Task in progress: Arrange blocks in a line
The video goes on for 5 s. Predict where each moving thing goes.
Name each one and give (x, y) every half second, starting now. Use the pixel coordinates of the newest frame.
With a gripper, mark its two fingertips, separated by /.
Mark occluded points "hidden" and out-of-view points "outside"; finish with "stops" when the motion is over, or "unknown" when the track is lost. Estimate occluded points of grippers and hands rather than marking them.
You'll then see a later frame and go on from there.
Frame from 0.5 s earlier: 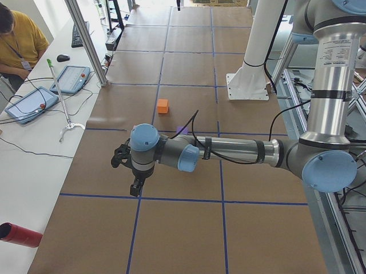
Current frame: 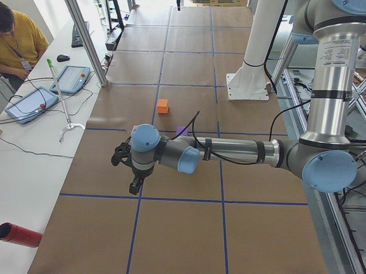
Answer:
orange block: (163, 106) (163, 106) (163, 106) (163, 106) (162, 107) (159, 108) (157, 109) (157, 119) (160, 134) stops
left gripper: (133, 194)/(136, 189) (140, 157)/(142, 153) (147, 121)/(149, 117) (153, 104)/(154, 100) (156, 106)/(157, 102) (156, 110)/(157, 104) (156, 113)/(158, 106) (158, 124)/(159, 117) (157, 142)/(157, 134) (144, 151)/(145, 144) (131, 161)/(133, 154)

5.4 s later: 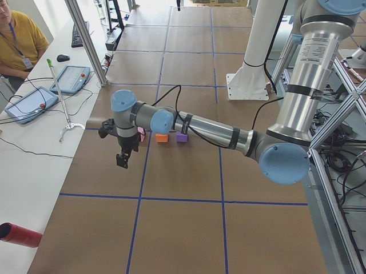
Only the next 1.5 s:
left gripper: (122, 167)/(125, 161) (131, 187)/(133, 181) (139, 204)/(141, 200) (138, 203)/(140, 198)

